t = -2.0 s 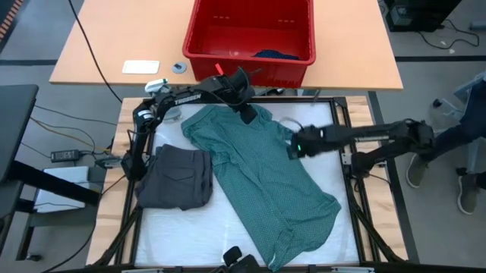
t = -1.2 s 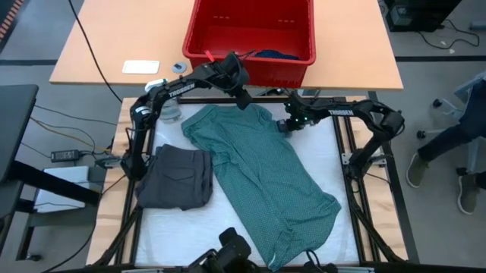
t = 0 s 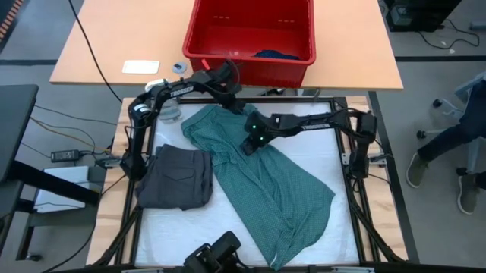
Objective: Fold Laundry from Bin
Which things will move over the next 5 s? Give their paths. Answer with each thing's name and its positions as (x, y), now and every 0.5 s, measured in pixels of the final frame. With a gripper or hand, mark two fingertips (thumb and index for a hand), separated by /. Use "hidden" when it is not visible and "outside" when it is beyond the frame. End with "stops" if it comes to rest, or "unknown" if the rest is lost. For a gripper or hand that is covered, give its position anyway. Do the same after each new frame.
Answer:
green patterned shirt: (260, 180) (260, 180) (260, 180) (260, 180) (260, 180) (260, 180) (260, 180) (260, 179) (260, 178) (262, 177) (267, 172)
robot's left gripper: (240, 112)/(242, 114) (253, 112)/(257, 115) (257, 128)/(261, 132) (255, 129)/(258, 132) (254, 132)/(255, 133) (254, 132)/(254, 132) (254, 127)/(254, 127) (252, 120)/(252, 120) (250, 120)/(250, 120) (255, 107)/(255, 107) (258, 100)/(258, 100)
robot's right gripper: (246, 147)/(248, 146) (272, 130)/(280, 127) (291, 146)/(299, 145) (294, 158)/(302, 157) (294, 159)/(302, 158) (295, 164)/(302, 163) (301, 167)/(308, 164) (309, 173)/(316, 170) (322, 189)/(329, 183) (329, 193)/(329, 193) (343, 181)/(343, 180)

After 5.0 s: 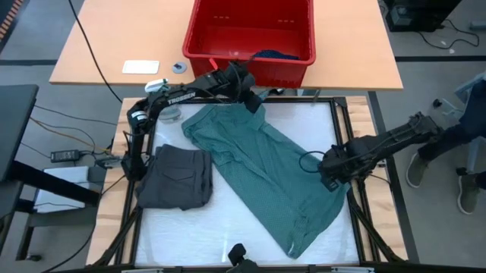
green patterned shirt: (267, 172) (259, 174) (255, 176) (254, 177) (254, 177) (254, 177) (255, 177) (257, 177) (259, 176) (264, 184) (268, 193)
robot's left gripper: (258, 100)/(258, 100) (239, 117)/(239, 117) (233, 130)/(233, 130) (227, 130)/(228, 132) (249, 138)/(253, 144) (260, 154)/(263, 159) (258, 156)/(261, 161) (257, 154)/(260, 159) (264, 149)/(267, 154) (255, 133)/(259, 138) (246, 126)/(250, 131)
robot's right gripper: (343, 181)/(343, 180) (319, 206)/(319, 206) (298, 227)/(299, 227) (295, 232)/(299, 228) (305, 223)/(313, 217) (323, 208)/(330, 202) (324, 211)/(326, 209) (338, 228)/(338, 228) (334, 231)/(339, 226) (306, 206)/(310, 204) (315, 238)/(319, 236)

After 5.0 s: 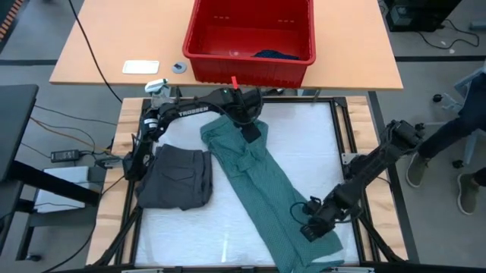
human hand: outside outside (216, 246)/(203, 243) (217, 247)/(203, 242) (219, 251)/(205, 244) (219, 250)/(203, 242) (205, 261)/(187, 254) outside outside outside outside
robot's left gripper: (246, 126)/(250, 131) (248, 109)/(248, 114) (245, 112)/(244, 116) (246, 115)/(246, 116) (246, 119)/(245, 119) (245, 116)/(245, 117) (234, 113)/(234, 113) (226, 110)/(226, 110) (225, 113)/(225, 113) (230, 114)/(230, 115) (228, 128)/(227, 131)
robot's right gripper: (315, 238)/(319, 236) (283, 184)/(287, 183) (275, 160)/(279, 160) (269, 145)/(273, 146) (261, 143)/(264, 144) (261, 142)/(261, 142) (253, 135)/(253, 135) (228, 126)/(228, 126) (226, 121)/(231, 122) (227, 121)/(232, 121) (254, 152)/(261, 149)

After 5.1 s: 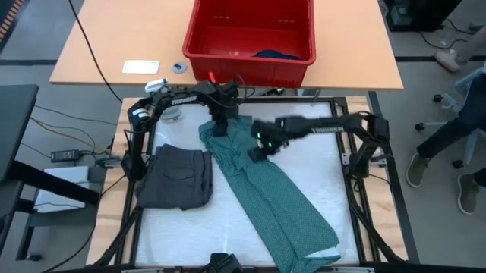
green patterned shirt: (267, 193) (267, 193) (271, 194) (279, 196) (278, 195) (275, 194) (269, 191) stops
robot's left gripper: (225, 127)/(225, 131) (229, 130)/(228, 134) (224, 133)/(224, 133) (227, 139)/(227, 139) (230, 136)/(230, 136) (228, 131)/(228, 131) (225, 125)/(224, 128) (224, 125)/(224, 128) (223, 125)/(223, 128) (221, 130)/(221, 132) (229, 121)/(229, 124)
robot's right gripper: (257, 161)/(264, 158) (279, 189)/(286, 187) (297, 200)/(301, 199) (314, 199)/(317, 198) (292, 191)/(296, 190) (258, 168)/(261, 168) (249, 157)/(252, 158) (243, 156)/(245, 157) (247, 154)/(248, 154) (260, 155)/(260, 155) (248, 160)/(248, 160)

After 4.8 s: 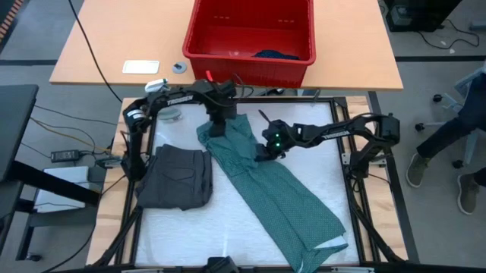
robot's left gripper: (224, 129)/(224, 132) (243, 127)/(242, 129) (242, 134)/(242, 137) (243, 137)/(243, 137) (234, 133)/(234, 133) (226, 121)/(226, 121) (214, 131)/(214, 131) (227, 125)/(227, 125) (232, 125)/(232, 125) (235, 118)/(235, 118) (232, 116)/(233, 120)
robot's right gripper: (255, 161)/(255, 161) (249, 162)/(249, 162) (248, 164)/(249, 164) (249, 164)/(249, 164) (248, 163)/(248, 164) (254, 147)/(254, 148) (248, 158)/(248, 158) (249, 155)/(249, 155) (261, 147)/(261, 147) (261, 150)/(261, 150) (260, 144)/(264, 144)

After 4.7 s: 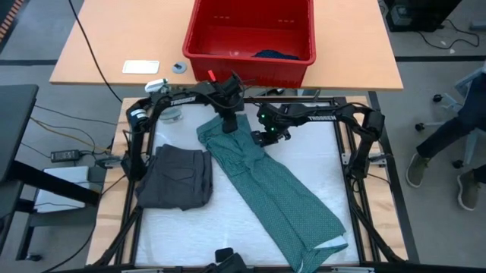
robot's left gripper: (235, 121)/(235, 122) (226, 118)/(227, 123) (223, 128)/(224, 132) (223, 126)/(224, 130) (229, 130)/(230, 133) (226, 133)/(226, 133) (223, 136)/(223, 136) (223, 135)/(223, 135) (222, 130)/(222, 130) stops
robot's right gripper: (262, 147)/(262, 147) (258, 146)/(264, 146) (250, 159)/(257, 158) (243, 157)/(248, 153) (244, 162)/(245, 156) (247, 162)/(247, 156) (245, 163)/(245, 159) (246, 159)/(246, 159) (243, 158)/(243, 158) (244, 163)/(243, 158) (245, 163)/(245, 162)

